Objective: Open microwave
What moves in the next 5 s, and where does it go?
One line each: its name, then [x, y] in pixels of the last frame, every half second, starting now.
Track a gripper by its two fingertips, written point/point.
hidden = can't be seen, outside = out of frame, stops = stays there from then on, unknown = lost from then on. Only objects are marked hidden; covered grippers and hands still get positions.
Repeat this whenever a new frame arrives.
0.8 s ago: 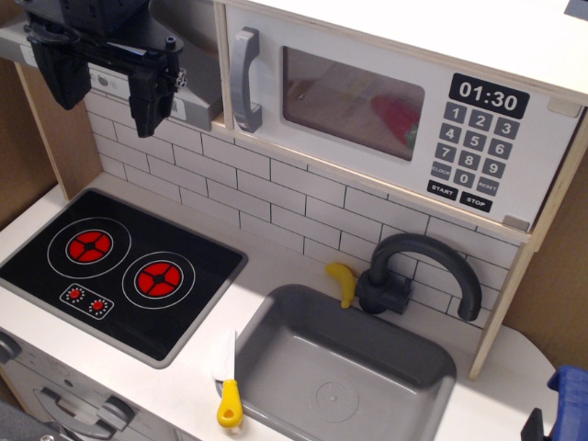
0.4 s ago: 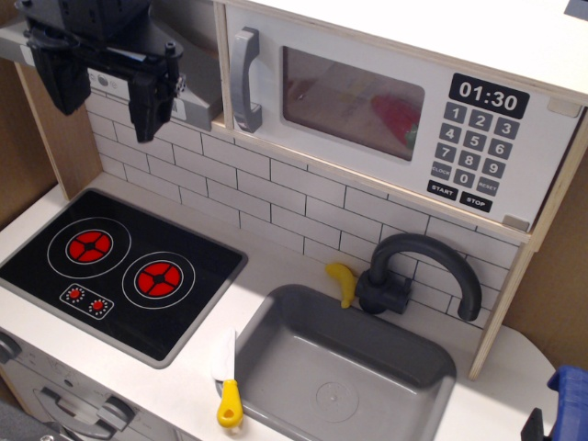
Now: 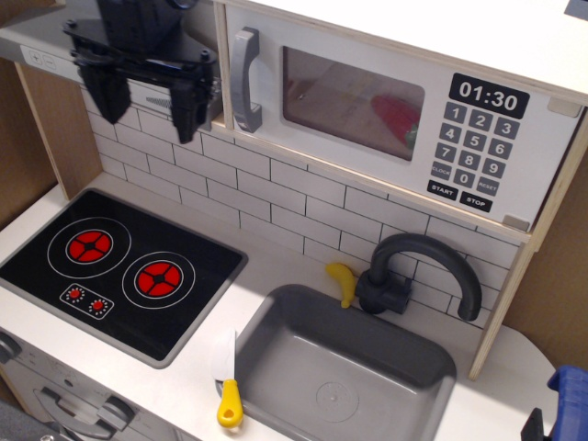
white microwave door: [390, 117] [390, 117] [390, 117] [390, 117] [386, 123] [381, 130] [378, 135] [376, 138] [375, 141] [374, 185] [396, 235]
black robot gripper: [113, 123]/[186, 143] [180, 103]/[244, 119] [200, 97]/[245, 110] [220, 92]/[245, 101] [165, 97]/[199, 110] [90, 105]/[142, 124] [63, 107]/[126, 129] [106, 102]/[174, 122] [150, 96]/[221, 115] [165, 158]/[241, 183] [217, 216]/[299, 244]

